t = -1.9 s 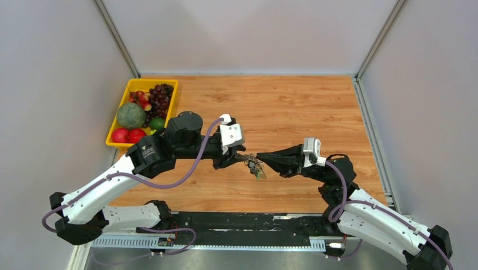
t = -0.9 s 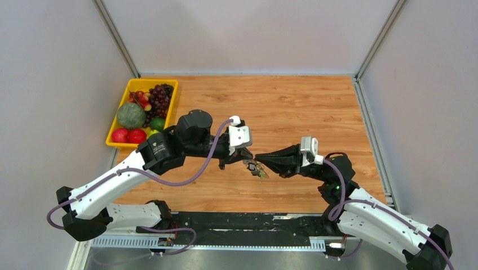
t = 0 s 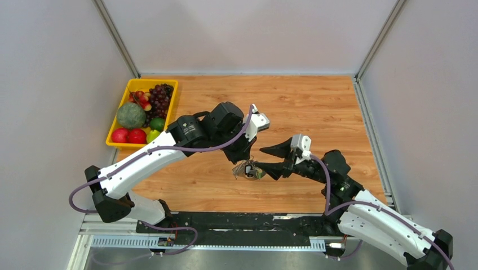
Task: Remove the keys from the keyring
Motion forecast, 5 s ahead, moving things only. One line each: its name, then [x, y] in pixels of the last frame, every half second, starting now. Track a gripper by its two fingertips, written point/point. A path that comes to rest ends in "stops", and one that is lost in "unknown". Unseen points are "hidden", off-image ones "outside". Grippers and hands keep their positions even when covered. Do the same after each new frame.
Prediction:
large metal keyring with small rings: [246, 169] [238, 165] [236, 164] [242, 165] [251, 169] [254, 168] [253, 164] stops
key with black tag: [249, 170] [246, 168] [246, 167] [249, 167] [252, 171] [254, 171] [253, 164] [254, 160] stops
robot's left gripper: [249, 158]/[249, 158] [247, 157]/[247, 157] [246, 157]/[246, 157] [246, 159]/[246, 159] [245, 165]/[245, 165] [246, 168]/[246, 168] [248, 159]/[248, 159] [248, 154]/[248, 154] [252, 150]/[252, 150] stops
robot's right gripper: [255, 163]/[259, 150] [252, 164]/[254, 158] [251, 162]/[251, 162] [254, 160]/[254, 160] [253, 158]/[253, 158] [256, 155]/[262, 146] [255, 168]/[261, 156] [254, 170]/[260, 161] [255, 164]/[260, 158] [252, 165]/[258, 153] [252, 164]/[254, 160]

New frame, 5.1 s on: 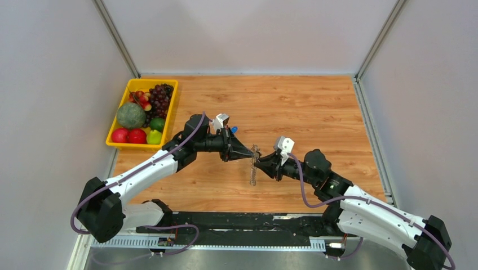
robot's left gripper: [253, 154]/[253, 154] [253, 153]/[253, 153] [253, 153]/[253, 153] [253, 154]/[253, 154] [253, 155]/[253, 155] [253, 155]/[253, 155] [253, 156]/[253, 156] [253, 155]/[253, 155] [254, 155]/[254, 153] [248, 150]/[251, 144] [237, 136]/[243, 134]
robot's right gripper: [254, 164]/[255, 162] [256, 163]/[256, 163] [259, 160]/[259, 160] [259, 161]/[266, 153] [259, 163]/[262, 154] [252, 166]/[254, 158] [252, 163]/[254, 157] [254, 157]/[254, 157] [254, 158]/[254, 158] [255, 153]/[255, 153] [259, 143]/[259, 143]

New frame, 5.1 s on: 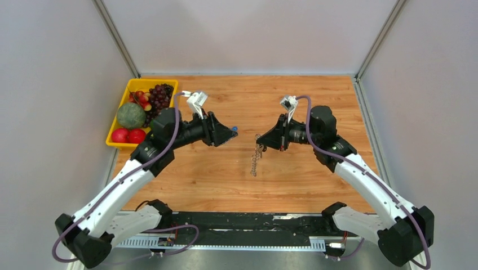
large metal keyring with small rings: [257, 155] [252, 156] [253, 158] [254, 159] [254, 160] [253, 162] [255, 159] [260, 162] stops
key with black tag: [264, 148] [259, 147] [261, 149] [261, 151] [260, 152] [251, 154] hidden hidden hidden hidden hidden
robot's left gripper: [230, 129]/[237, 133] [240, 131]/[245, 145] [245, 137]/[247, 147] [252, 138]/[252, 149] [253, 144]/[253, 147] [250, 151]/[250, 151] [250, 148]/[250, 148] [253, 151]/[253, 151] stops
robot's right gripper: [257, 140]/[257, 140] [252, 138]/[252, 138] [252, 140]/[252, 140] [252, 142]/[252, 142] [252, 144]/[252, 144] [252, 144]/[253, 143] [263, 154]/[265, 146] [257, 155]/[258, 149] [253, 155]/[254, 149] [256, 152]/[257, 148] [253, 152]/[253, 152]

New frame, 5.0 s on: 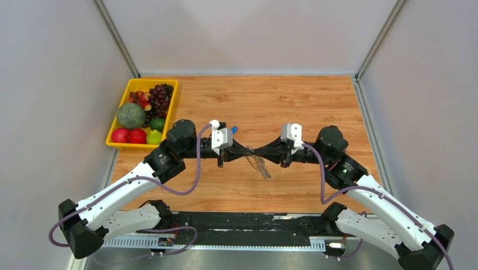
key with green tag: hidden hidden hidden hidden hidden hidden [251, 157] [248, 156] [249, 146] stops
robot's right gripper: [253, 152]/[253, 152] [253, 148]/[253, 148] [254, 149]/[254, 149] [254, 151]/[254, 151] [255, 151]/[255, 151] [263, 153]/[264, 150] [260, 154]/[261, 152] [259, 157]/[260, 154] [260, 157]/[262, 151] [260, 154]/[261, 147] [258, 149]/[258, 149]

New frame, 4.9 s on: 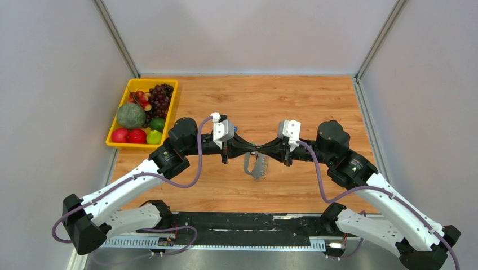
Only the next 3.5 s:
robot's left gripper: [257, 149]/[257, 149] [250, 143]/[254, 163] [252, 137]/[259, 155] [233, 130]/[247, 146] [200, 137]/[219, 143] [195, 148]/[215, 149] [196, 144]/[216, 143] [190, 146]/[210, 142]
robot's right gripper: [258, 149]/[258, 149] [258, 146]/[258, 146] [253, 141]/[253, 141] [247, 133]/[247, 133] [232, 130]/[232, 130] [230, 124]/[243, 117] [266, 120]/[288, 115] [301, 135]/[324, 133]

